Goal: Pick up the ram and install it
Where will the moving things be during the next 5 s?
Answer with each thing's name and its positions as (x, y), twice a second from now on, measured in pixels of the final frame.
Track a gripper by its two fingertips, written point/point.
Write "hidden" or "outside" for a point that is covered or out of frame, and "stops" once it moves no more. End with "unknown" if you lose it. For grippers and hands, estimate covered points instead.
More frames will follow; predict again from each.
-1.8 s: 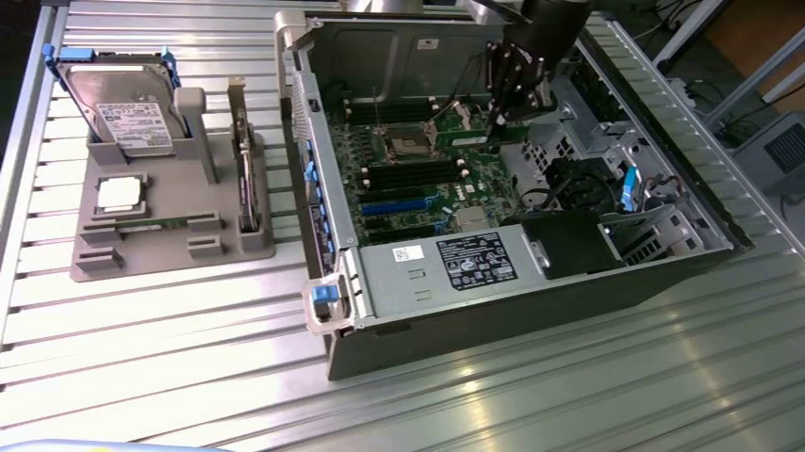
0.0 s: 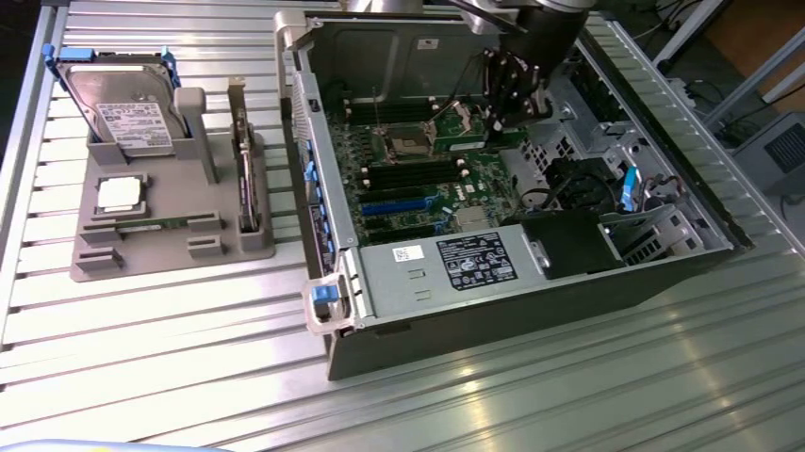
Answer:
green RAM stick: (478, 142) (477, 143) (476, 145) (475, 146) (474, 148) (465, 150) (455, 152) (444, 154) (438, 157) (434, 159) (432, 160)
black two-finger gripper: (489, 141)/(488, 134) (488, 142)/(487, 136) (487, 144)/(486, 137) (487, 145)/(485, 139) (486, 147)/(484, 140) (477, 148)/(476, 142) (466, 150)/(465, 144) (455, 152)/(454, 145) (449, 154)/(448, 148) (446, 156)/(444, 150) (443, 158)/(442, 152)

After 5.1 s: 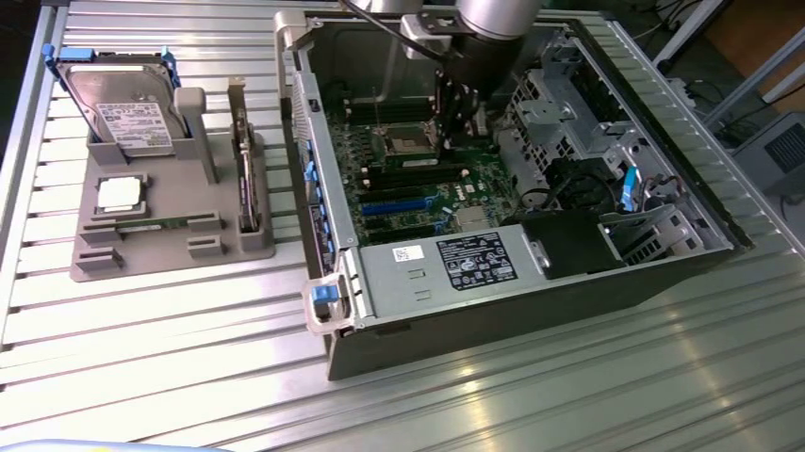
green RAM stick: (431, 161) (428, 162) (425, 163) (422, 164) (420, 167) (418, 169) stops
black two-finger gripper: (443, 158)/(441, 152) (439, 160)/(438, 153) (435, 161)/(434, 155) (432, 163)/(431, 156) (430, 165)/(429, 158) (428, 167)/(427, 160) (427, 169)/(425, 162) (427, 170)/(426, 162) (428, 171)/(427, 162) (429, 173)/(427, 162) (433, 167)/(431, 156)

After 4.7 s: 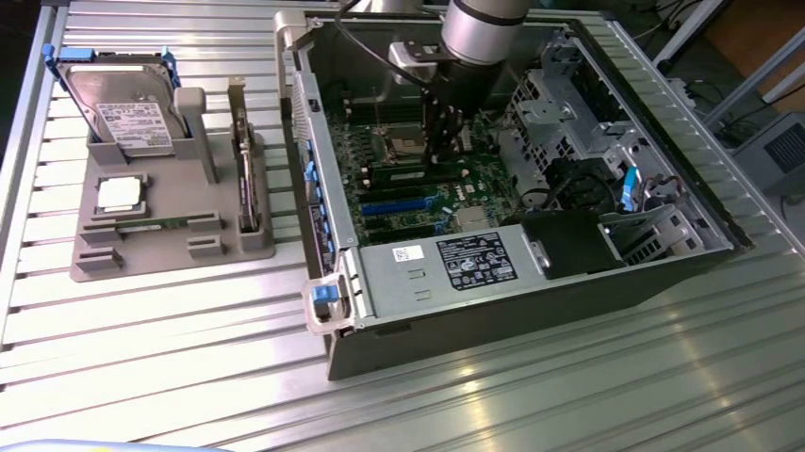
black two-finger gripper: (429, 173)/(428, 162) (435, 162)/(434, 151) (450, 157)/(449, 146) (472, 156)/(469, 144) (481, 155)/(479, 144) (491, 155)/(488, 143) (498, 151)/(495, 140) (503, 146)/(500, 136) (509, 141)/(505, 131) (497, 143)/(495, 134) (477, 150)/(476, 143)

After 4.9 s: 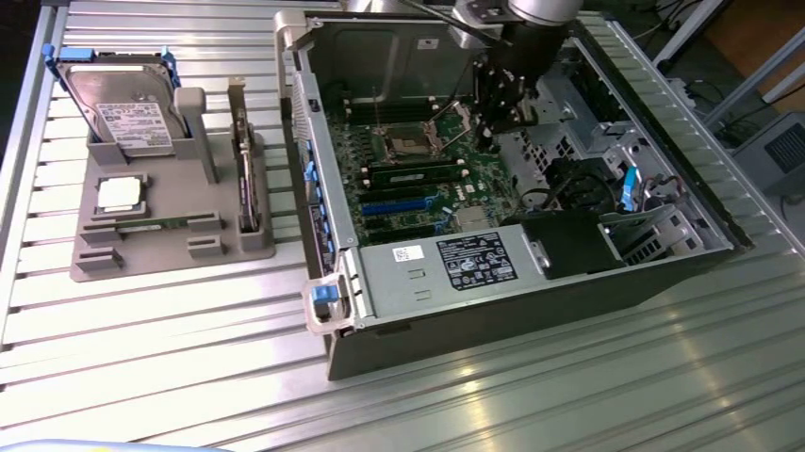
black two-finger gripper: (479, 148)/(478, 141) (471, 158)/(469, 152) (463, 164)/(462, 158) (458, 164)/(457, 158) (454, 164)/(452, 158) (440, 165)/(439, 159) (421, 166)/(420, 160) (401, 168)/(401, 162) (397, 169)/(397, 163) stops

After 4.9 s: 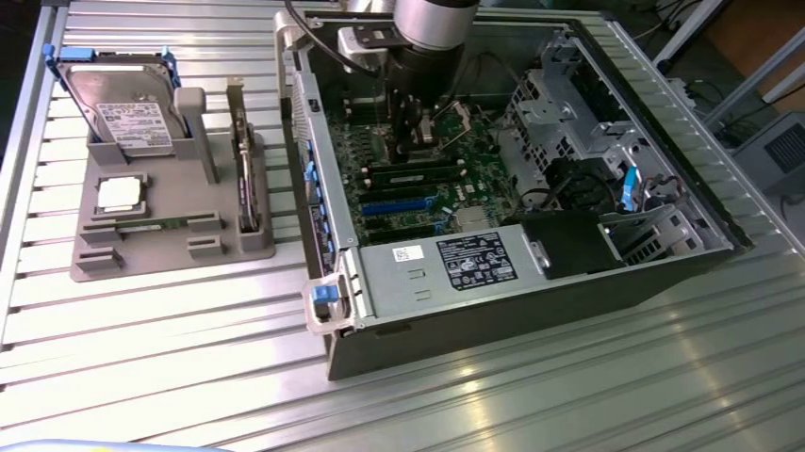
black two-finger gripper: (396, 163)/(396, 157) (390, 166)/(390, 159) (385, 169)/(385, 162) (384, 172)/(384, 166) (384, 172)/(384, 166) (384, 174)/(384, 168) (385, 175)/(385, 169) (392, 172)/(392, 166) (399, 169)/(399, 163) (414, 166)/(414, 160) (435, 163)/(434, 157)

